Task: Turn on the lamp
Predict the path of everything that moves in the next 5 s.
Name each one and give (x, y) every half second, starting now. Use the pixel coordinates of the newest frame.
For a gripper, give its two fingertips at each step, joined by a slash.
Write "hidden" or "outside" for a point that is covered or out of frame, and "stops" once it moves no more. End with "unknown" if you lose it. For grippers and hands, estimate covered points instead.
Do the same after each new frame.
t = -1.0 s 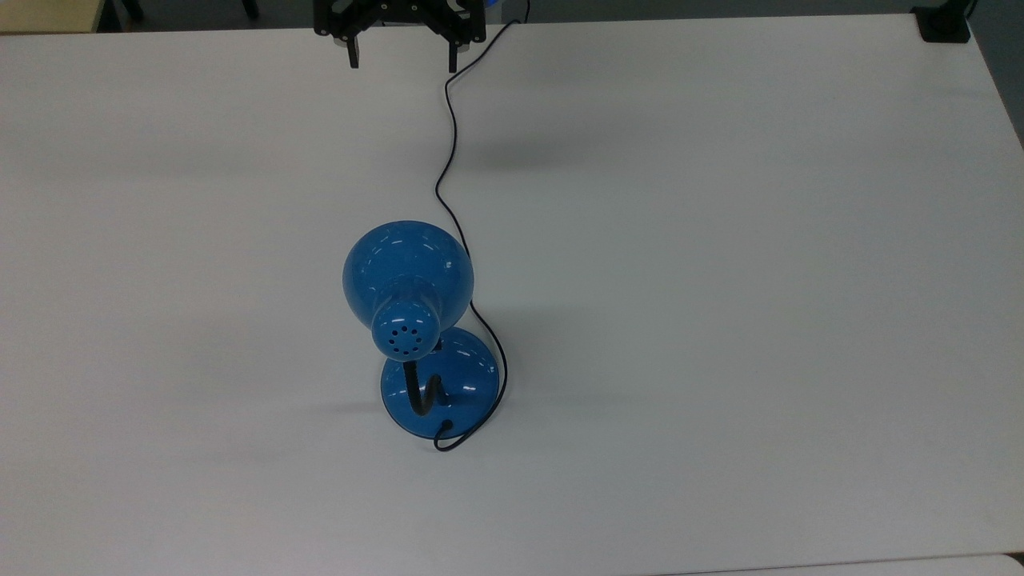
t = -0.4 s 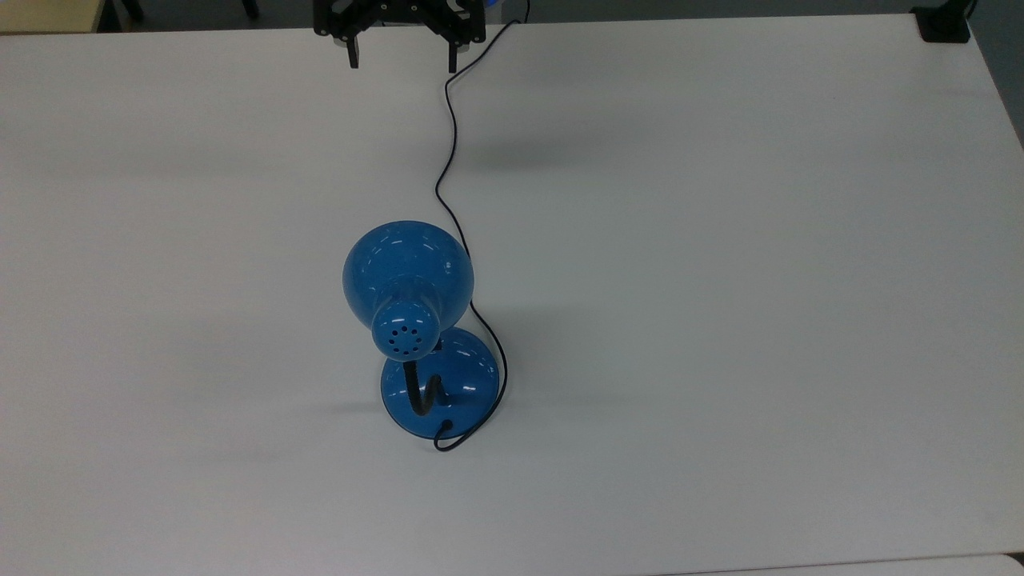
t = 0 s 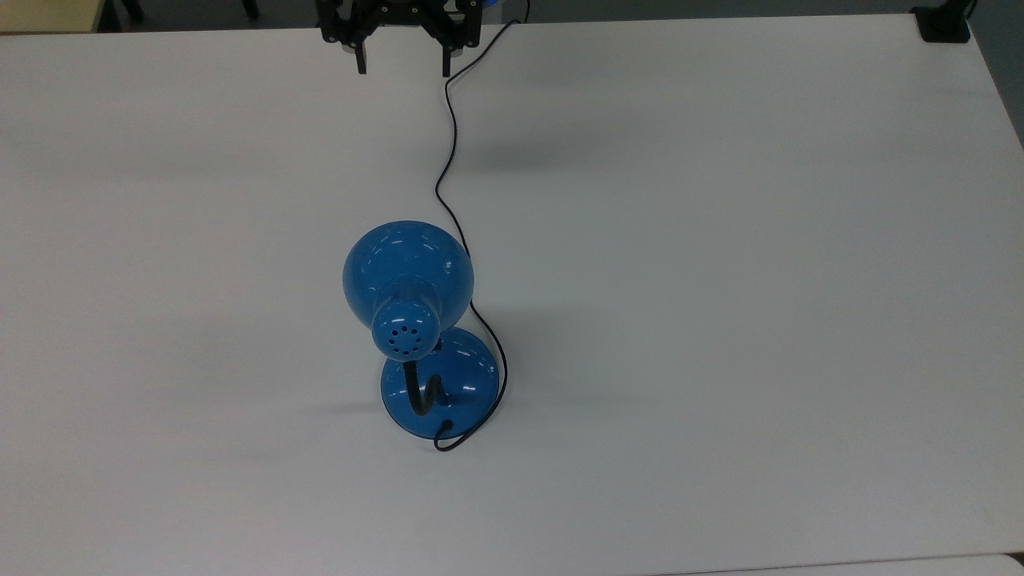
black robot gripper: (362, 72)/(446, 75) (399, 82)/(412, 83) (409, 143)/(417, 143) (420, 225)/(428, 225) (425, 282)/(433, 282) (427, 316)/(435, 316) (426, 333)/(434, 333) stops

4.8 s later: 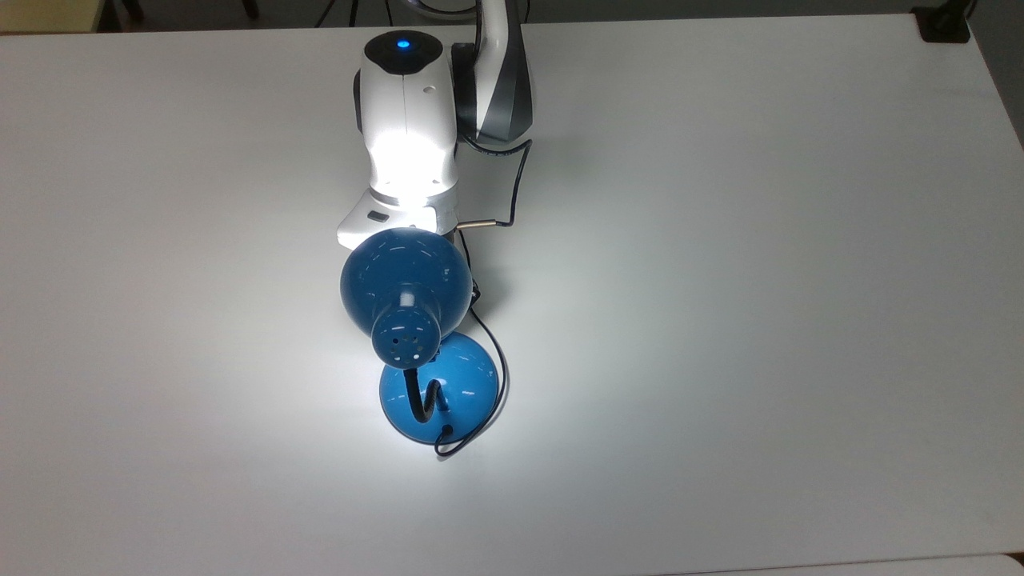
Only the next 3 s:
black robot gripper: (422, 342)/(430, 342) (416, 330)/(424, 330) (411, 275)/(419, 275) (413, 181)/(421, 181) (409, 104)/(425, 104) (380, 72)/(440, 69) (357, 64)/(453, 59)

